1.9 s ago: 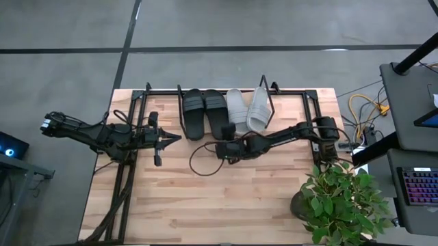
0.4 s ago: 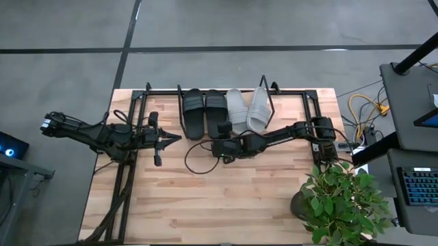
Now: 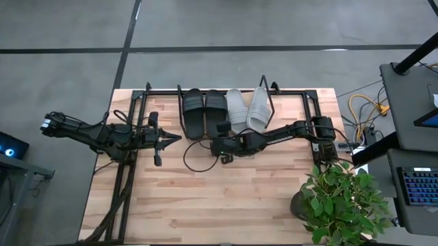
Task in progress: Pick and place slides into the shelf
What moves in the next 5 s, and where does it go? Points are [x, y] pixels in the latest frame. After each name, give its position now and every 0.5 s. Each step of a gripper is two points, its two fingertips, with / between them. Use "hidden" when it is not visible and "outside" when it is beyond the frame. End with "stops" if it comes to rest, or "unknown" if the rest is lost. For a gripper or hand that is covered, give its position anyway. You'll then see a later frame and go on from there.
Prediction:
robot's right gripper: [216, 139]/[216, 139] [215, 140]/[215, 138] [215, 141]/[215, 132] [237, 133]/[237, 126] [237, 131]/[237, 125] [237, 125]/[237, 120] [236, 123]/[236, 120] [234, 122]/[234, 122] [232, 124]/[232, 124] [232, 126]/[233, 121] [241, 141]/[243, 134]

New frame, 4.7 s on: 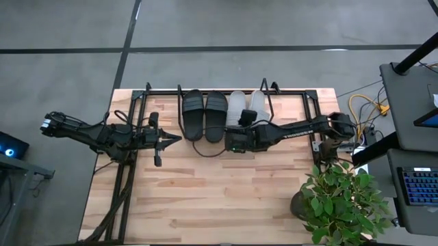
black slide sandal: [193, 115] [193, 115] [193, 115] [193, 115] [193, 116] [196, 117] [198, 118] [200, 119] [202, 119] [205, 119] [209, 121]
black slide sandal: [216, 117] [216, 117] [216, 117] [216, 117] [216, 117] [218, 118] [221, 118] [223, 119] [225, 119] [228, 119] [232, 120]
light grey slide sandal: [236, 115] [236, 115] [236, 115] [236, 115] [237, 115] [240, 116] [242, 117] [244, 118] [246, 118] [249, 117] [253, 117]
light grey slide sandal: [257, 113] [257, 113] [257, 113] [257, 113] [258, 113] [260, 113] [262, 113] [265, 112] [267, 111] [270, 113] [274, 112]
black metal shoe rack: [225, 113] [225, 113] [225, 113] [225, 113] [226, 113] [228, 113] [230, 114] [232, 115] [234, 115] [237, 114] [241, 115]
robot's right gripper: [236, 129]/[238, 123] [244, 146]/[246, 138] [250, 142]/[252, 135] [255, 137]/[257, 132] [257, 134]/[257, 134] [263, 133]/[263, 132] [265, 135]/[265, 135] [267, 139]/[267, 138] [270, 136]/[270, 136] [274, 131]/[274, 131] [275, 134]/[275, 134]

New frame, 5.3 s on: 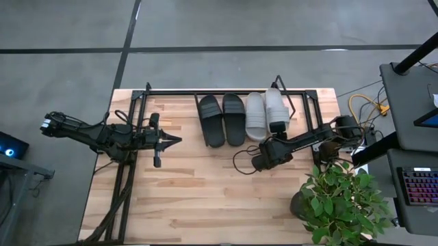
black slide sandal: [211, 121] [213, 122] [214, 122] [215, 122] [217, 123] [218, 123] [215, 123] [209, 123] [202, 122] stops
black slide sandal: [234, 120] [236, 120] [237, 121] [238, 122] [239, 121] [240, 121] [238, 121] [232, 122] [225, 123] stops
light grey slide sandal: [256, 117] [257, 118] [259, 118] [260, 119] [262, 118] [263, 118] [260, 119] [253, 120] [247, 122] stops
light grey slide sandal: [276, 112] [279, 111] [279, 113] [280, 113] [282, 113] [283, 114] [278, 116] [269, 117] [261, 117] stops
black metal shoe rack: [243, 115] [245, 115] [246, 116] [247, 116] [248, 116] [249, 115] [247, 116] [241, 117] [235, 118] stops
robot's right gripper: [281, 134]/[281, 134] [281, 138]/[281, 138] [283, 135]/[283, 135] [283, 133]/[283, 133] [287, 132]/[287, 132] [284, 138]/[284, 137] [273, 142]/[273, 142] [264, 142]/[264, 142] [256, 145]/[256, 145] [264, 135]/[264, 135] [271, 133]/[271, 133]

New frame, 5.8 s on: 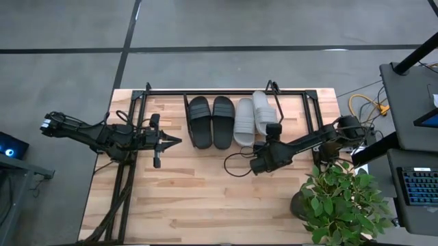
black slide sandal: [201, 122] [204, 123] [207, 124] [209, 124] [204, 124] [198, 124] stops
black slide sandal: [223, 123] [227, 123] [230, 123] [232, 124] [227, 124] [221, 124] stops
light grey slide sandal: [244, 122] [248, 123] [252, 123] [254, 123] [248, 123] [243, 123] stops
light grey slide sandal: [264, 114] [268, 113] [272, 113] [274, 113] [269, 115] [263, 115] stops
robot's right gripper: [269, 135]/[269, 134] [273, 130]/[273, 130] [278, 133]/[278, 133] [277, 138]/[277, 137] [265, 140]/[265, 140] [263, 140]/[263, 140] [268, 138]/[268, 135] [270, 138]/[270, 132] [248, 151]/[248, 144] [242, 142]/[241, 135] [241, 124]/[241, 118]

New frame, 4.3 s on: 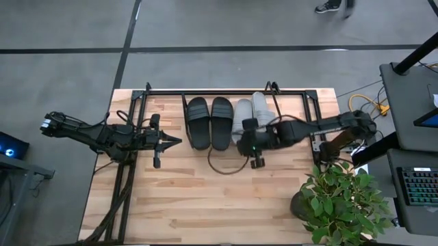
robot's right gripper: [242, 149]/[241, 142] [242, 127]/[242, 121] [241, 126]/[240, 121] [240, 121]/[240, 116] [243, 125]/[243, 121] [242, 123]/[242, 122] [241, 123]/[241, 123] [240, 121]/[240, 121] stops

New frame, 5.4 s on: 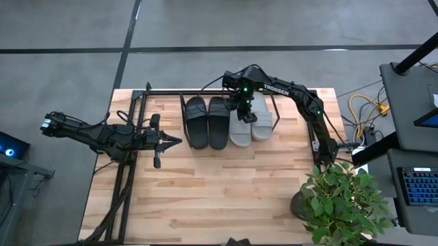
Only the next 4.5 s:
robot's right gripper: [239, 120]/[239, 120] [238, 118]/[237, 114] [231, 111]/[230, 104] [210, 125]/[210, 119] [237, 146]/[237, 143] [245, 141]/[245, 139] [240, 135]/[240, 133] [249, 140]/[249, 138] [268, 134]/[268, 132] [272, 135]/[272, 135]

